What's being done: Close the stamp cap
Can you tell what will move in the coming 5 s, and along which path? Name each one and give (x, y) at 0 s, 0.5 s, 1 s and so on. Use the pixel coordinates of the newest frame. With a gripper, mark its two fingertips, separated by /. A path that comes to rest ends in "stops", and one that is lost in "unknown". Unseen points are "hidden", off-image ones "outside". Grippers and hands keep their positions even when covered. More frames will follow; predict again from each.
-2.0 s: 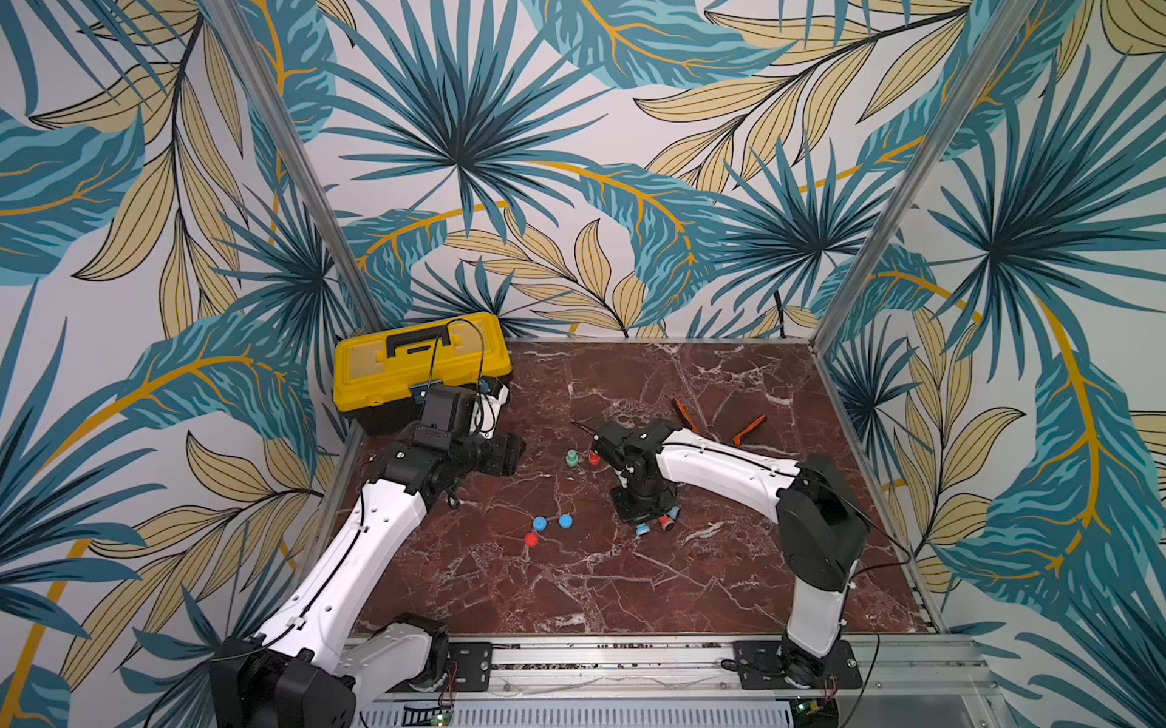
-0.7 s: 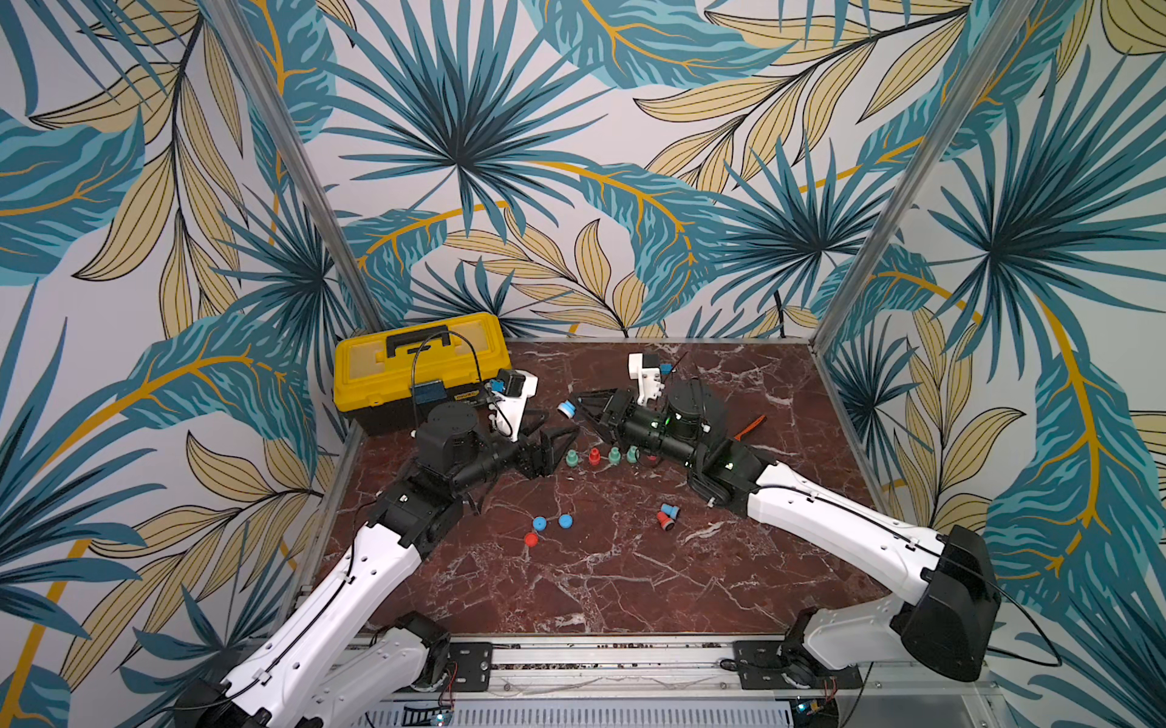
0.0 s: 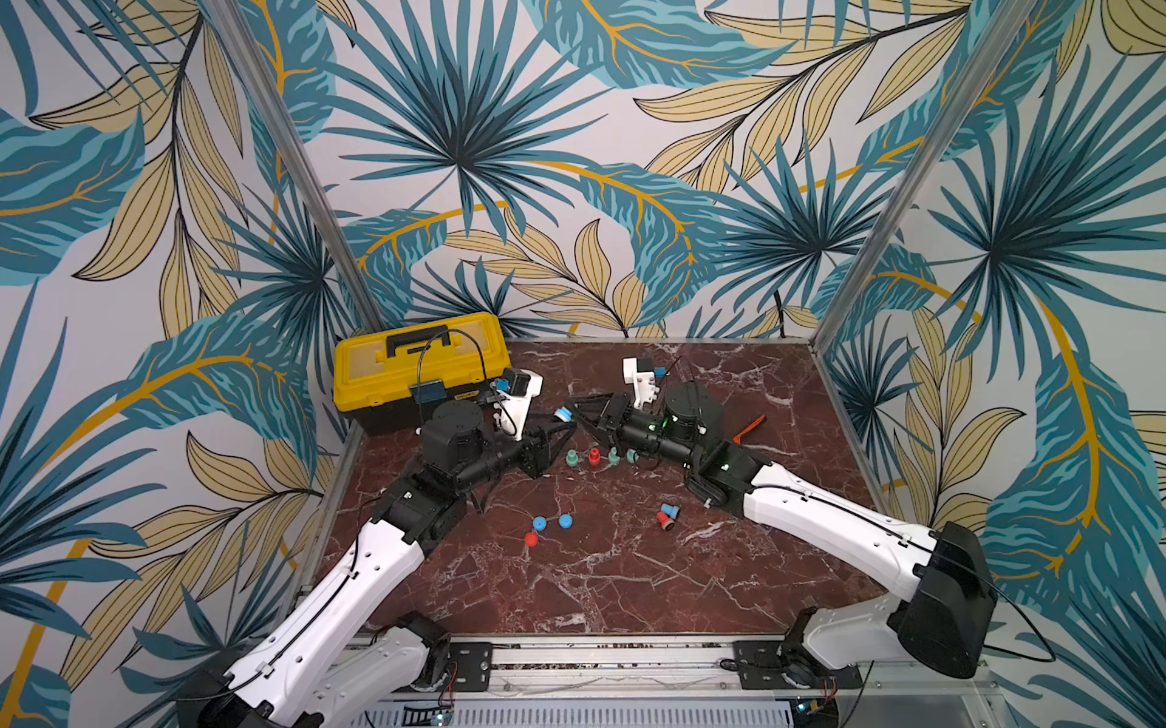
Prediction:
blue stamp: (565, 415) (561, 417) (565, 417) (568, 419) (590, 451) (590, 462) stops
robot's left gripper: (561, 418)/(574, 425) (562, 416)/(573, 422) (565, 417)/(576, 424) (571, 422)/(579, 428) (590, 452)/(594, 464) (592, 461)/(595, 473) (591, 456)/(594, 468) (590, 454)/(593, 466) (590, 453)/(593, 465) (587, 444)/(595, 466) (537, 408)/(558, 432)
robot's right gripper: (566, 410)/(568, 414) (563, 413)/(566, 418) (566, 412)/(569, 415) (572, 415)/(575, 419) (585, 444)/(591, 448) (590, 464)/(594, 467) (587, 463)/(590, 467) (586, 460)/(589, 464) (585, 457)/(589, 461) (585, 456)/(587, 459) (593, 458)/(597, 460)

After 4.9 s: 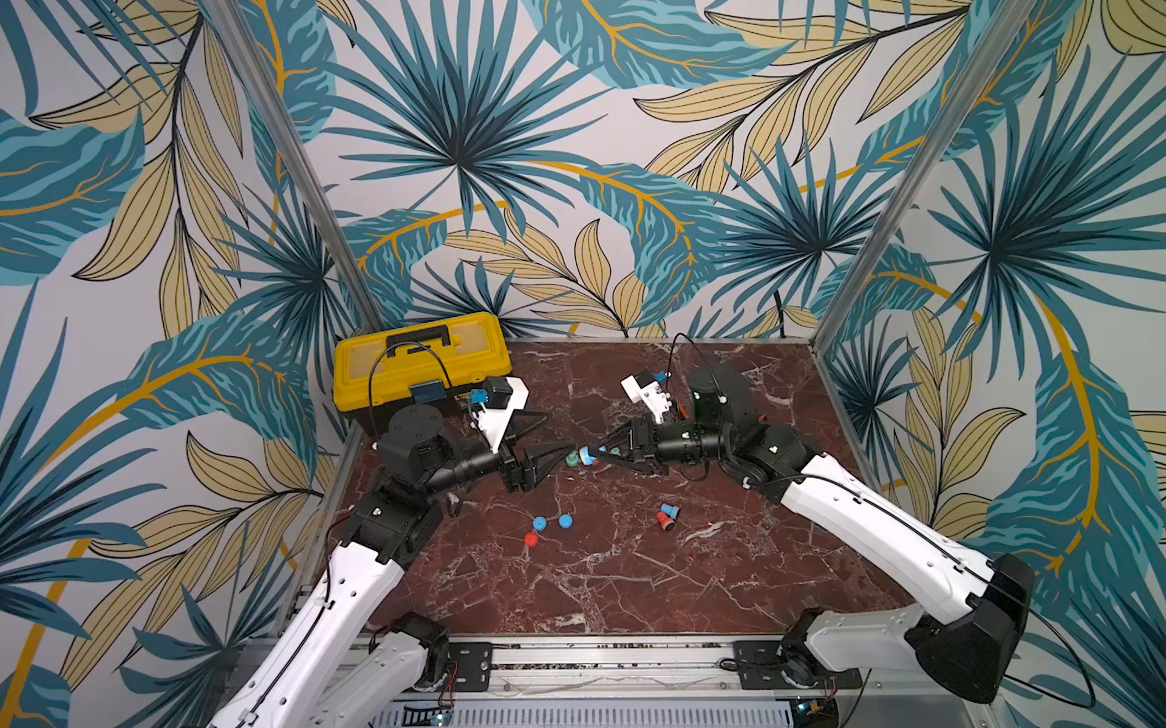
blue stamp: (588, 455) (581, 475) (573, 495) (566, 512) (566, 514) (565, 515) hidden hidden hidden hidden hidden
robot's left gripper: (554, 417)/(573, 444) (505, 412)/(534, 428) (471, 422)/(507, 434) stops
robot's right gripper: (590, 457)/(594, 460) (579, 476)/(585, 477) (564, 504)/(571, 503) (565, 514)/(572, 513) (566, 513)/(572, 512) (569, 516)/(576, 514) stops

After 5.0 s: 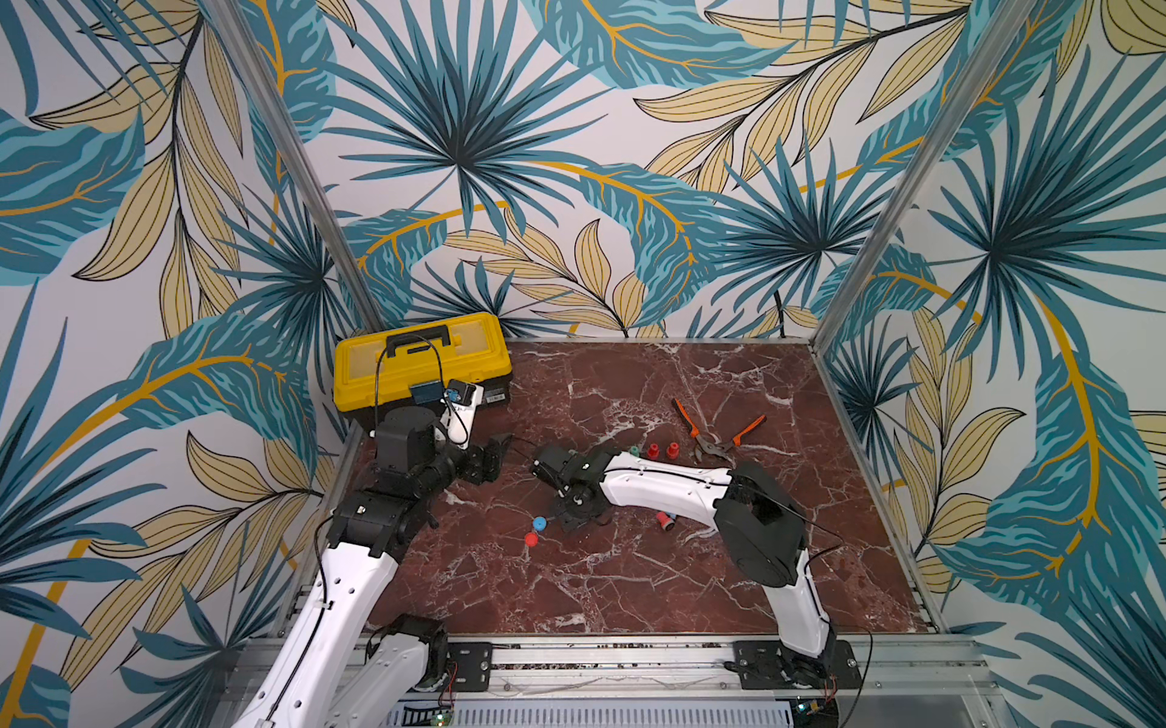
red stamp: (665, 521) (665, 521) (665, 521) (665, 521) (665, 521) (665, 521) (663, 523) (654, 519) (624, 486) (587, 425) (576, 399)
robot's left gripper: (472, 426)/(510, 437) (473, 426)/(510, 438) (476, 428)/(513, 438) (477, 429)/(513, 439) (478, 429)/(514, 439) (480, 430)/(515, 440) (480, 430)/(516, 440) (481, 430)/(517, 440) (494, 423)/(526, 431) (539, 414)/(568, 431) (548, 399)/(576, 415)
robot's right gripper: (575, 518)/(582, 514) (652, 476)/(659, 475) (675, 468)/(682, 468) (675, 470)/(687, 470) (664, 483)/(676, 481) (658, 512)/(669, 508) (656, 522)/(667, 517) (656, 527)/(663, 525) (623, 483)/(629, 482) (583, 412)/(587, 415) (574, 392)/(575, 396)

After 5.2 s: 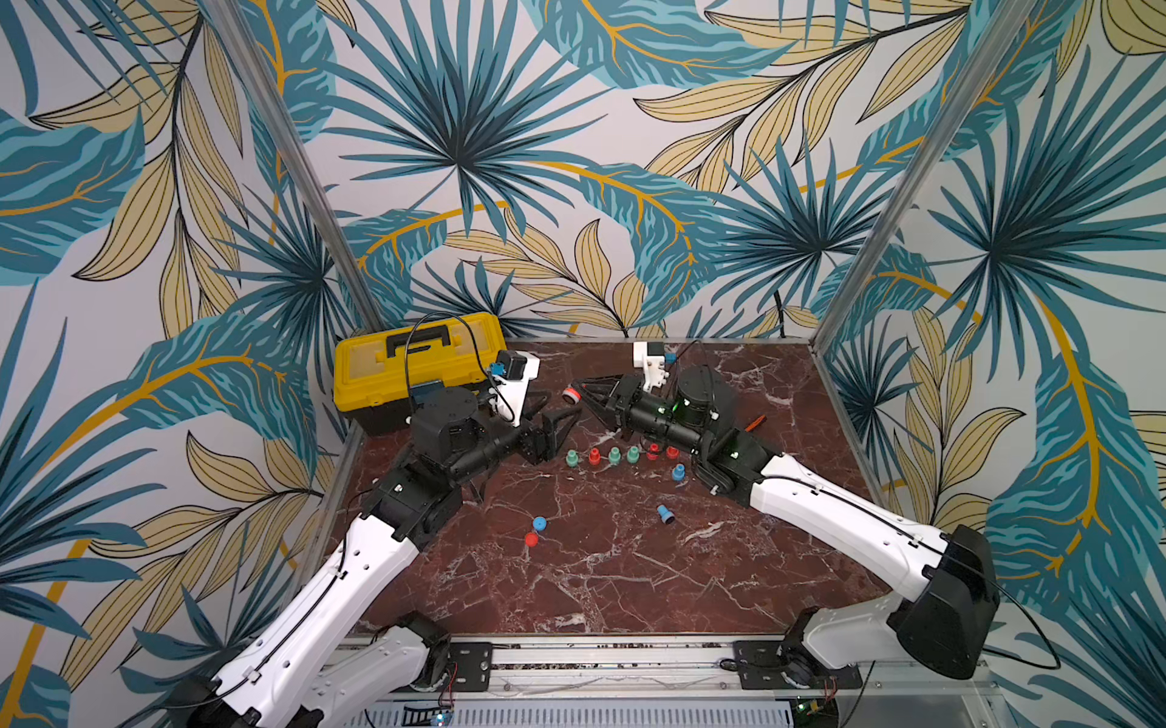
red stamp: (574, 395) (571, 395) (569, 395) (572, 400) (587, 450) (587, 464) (590, 470) (594, 475) (573, 491) (537, 517) hidden
robot's left gripper: (555, 396)/(581, 411) (564, 395)/(582, 405) (568, 396)/(579, 402) (574, 403)/(583, 409) (587, 446)/(592, 460) (587, 462)/(591, 478) (593, 468)/(596, 483) (563, 434)/(581, 474) (479, 404)/(506, 416) (445, 411)/(484, 419) (430, 412)/(472, 418)
robot's right gripper: (573, 390)/(574, 394) (570, 389)/(572, 394) (568, 393)/(569, 397) (572, 398)/(576, 405) (581, 446)/(584, 450) (595, 473)/(596, 476) (592, 480)/(593, 482) (597, 480)/(600, 481) (575, 493)/(581, 493) (538, 523)/(545, 522) (531, 532)/(538, 531)

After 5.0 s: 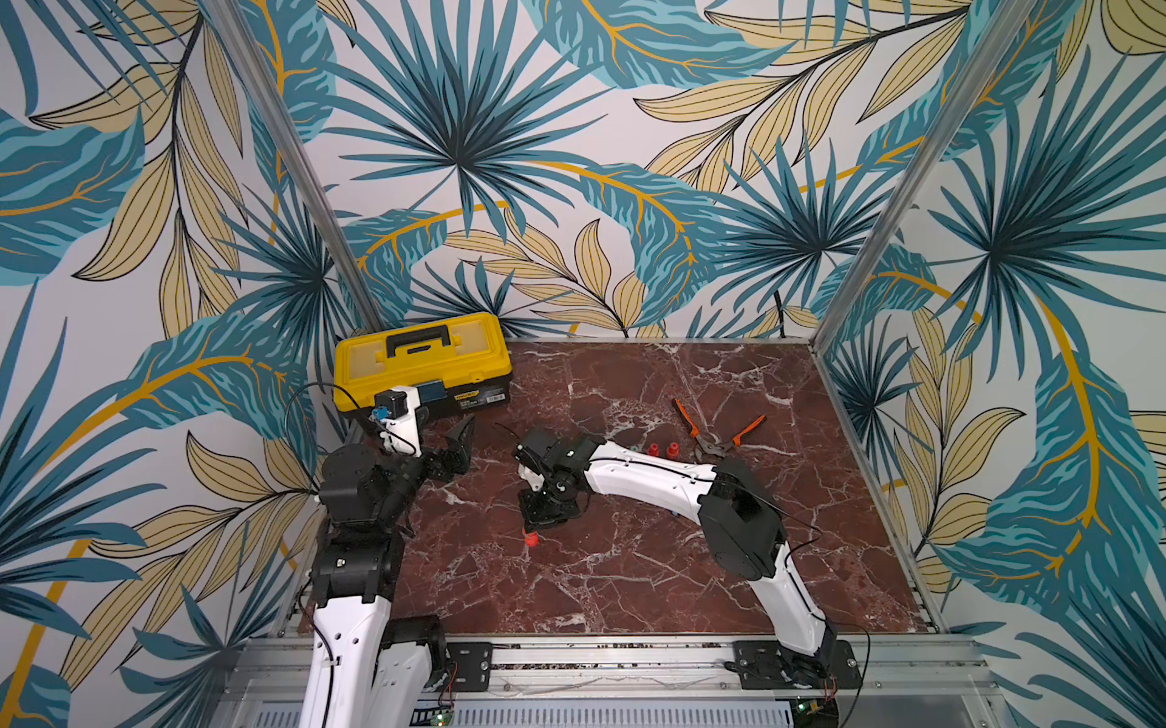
red round cap: (530, 539) (530, 539) hidden hidden hidden hidden hidden hidden hidden hidden (656, 475)
robot's right gripper: (531, 532)/(538, 530) (534, 537)/(541, 535) (540, 545)/(547, 542) (572, 552)/(578, 548) (591, 552)/(598, 547) (593, 551)/(600, 546) (584, 537)/(591, 534) (633, 476)/(640, 476) (652, 471)/(659, 470) (653, 473)/(668, 472) (658, 467)/(674, 465)

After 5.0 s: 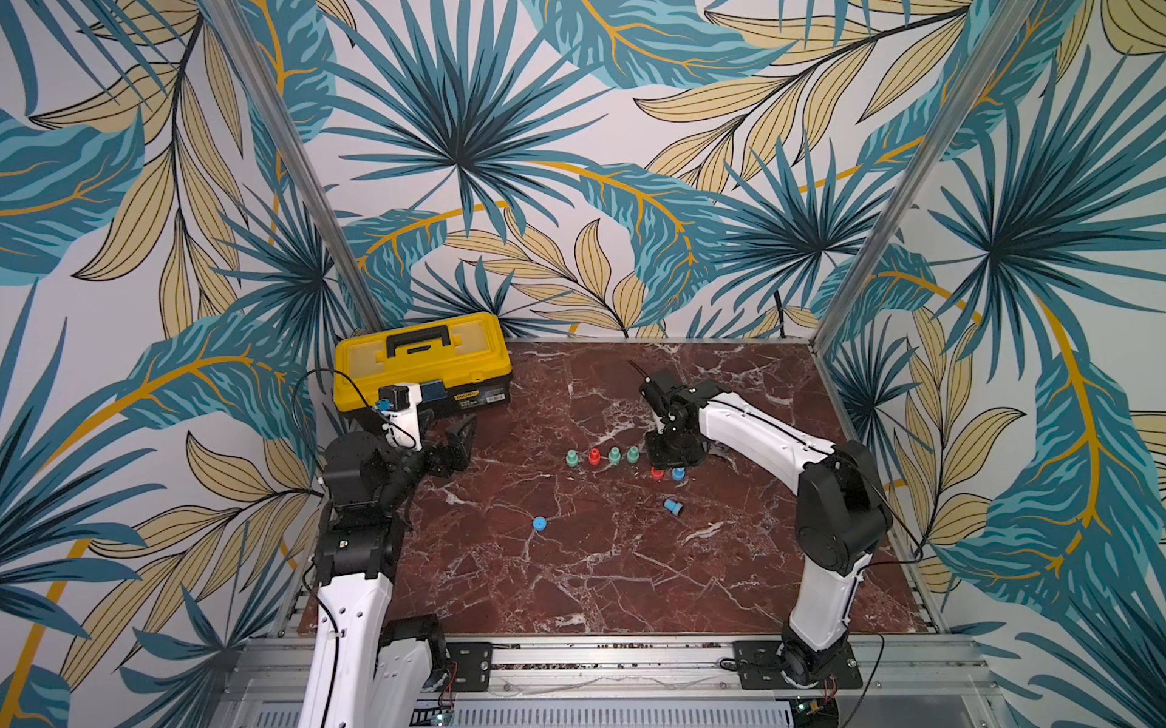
blue stamp: (674, 506) (674, 506) (674, 507) (673, 512) (646, 484) (616, 441) (598, 420) (583, 409) (580, 407) (589, 434) (595, 463)
robot's left gripper: (435, 414)/(474, 418) (437, 415)/(476, 419) (438, 416)/(476, 419) (438, 416)/(476, 419) (456, 417)/(489, 424) (531, 411)/(560, 426) (570, 412)/(593, 425) (575, 407)/(594, 418) (578, 406)/(587, 411) (589, 435)/(596, 446) (595, 466)/(598, 481)
robot's right gripper: (658, 467)/(674, 465) (661, 499)/(675, 492) (665, 506)/(677, 499) (669, 509)/(675, 506) (643, 482)/(651, 481) (614, 429)/(620, 432) (589, 406)/(592, 411) (581, 404)/(583, 409) (579, 402)/(580, 406) (590, 403)/(597, 410) (598, 466)/(602, 469)

